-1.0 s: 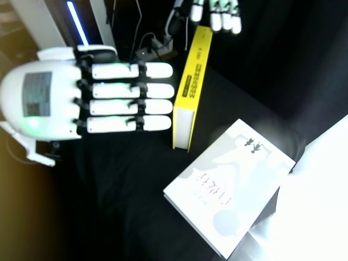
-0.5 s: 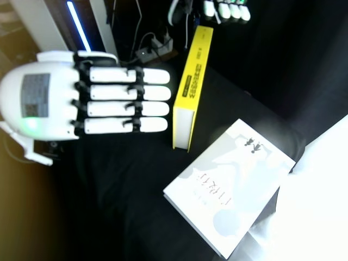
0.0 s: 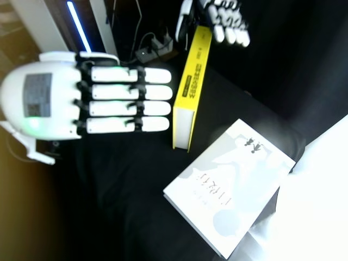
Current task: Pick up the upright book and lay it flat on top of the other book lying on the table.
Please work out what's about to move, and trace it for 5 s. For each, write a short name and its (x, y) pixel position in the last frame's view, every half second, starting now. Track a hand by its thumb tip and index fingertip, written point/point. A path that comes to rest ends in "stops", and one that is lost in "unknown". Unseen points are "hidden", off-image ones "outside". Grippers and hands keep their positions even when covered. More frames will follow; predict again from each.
yellow book: (191, 90) (185, 87) (184, 76) (192, 75) (194, 76) (191, 74) (188, 72) (185, 74) (181, 79) (185, 89) (212, 133)
left white robot hand: (119, 63)/(171, 76) (120, 64)/(171, 77) (116, 55)/(169, 61) (120, 46)/(170, 37) (137, 52)/(179, 38) (149, 61)/(180, 50) (153, 67)/(175, 58) (149, 60)/(172, 53) (141, 47)/(166, 42) (142, 40)/(172, 35) (180, 85)/(215, 80)
right white robot hand: (178, 40)/(220, 41) (187, 40)/(210, 55) (190, 28)/(209, 41) (196, 20)/(218, 33) (197, 16)/(219, 30) (195, 11)/(214, 23) (192, 7)/(212, 19) (190, 3)/(211, 15) outside outside outside

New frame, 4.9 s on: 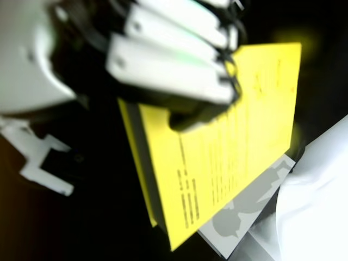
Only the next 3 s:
yellow book: (208, 128) (228, 155) (239, 152) (240, 158) (246, 172) (250, 181) (250, 181)
left white robot hand: (171, 76)/(207, 71) (215, 120)/(250, 115) (209, 157)/(239, 164) (203, 143)/(233, 153) (179, 120)/(221, 145) (146, 76)/(199, 100) (117, 33)/(177, 41)

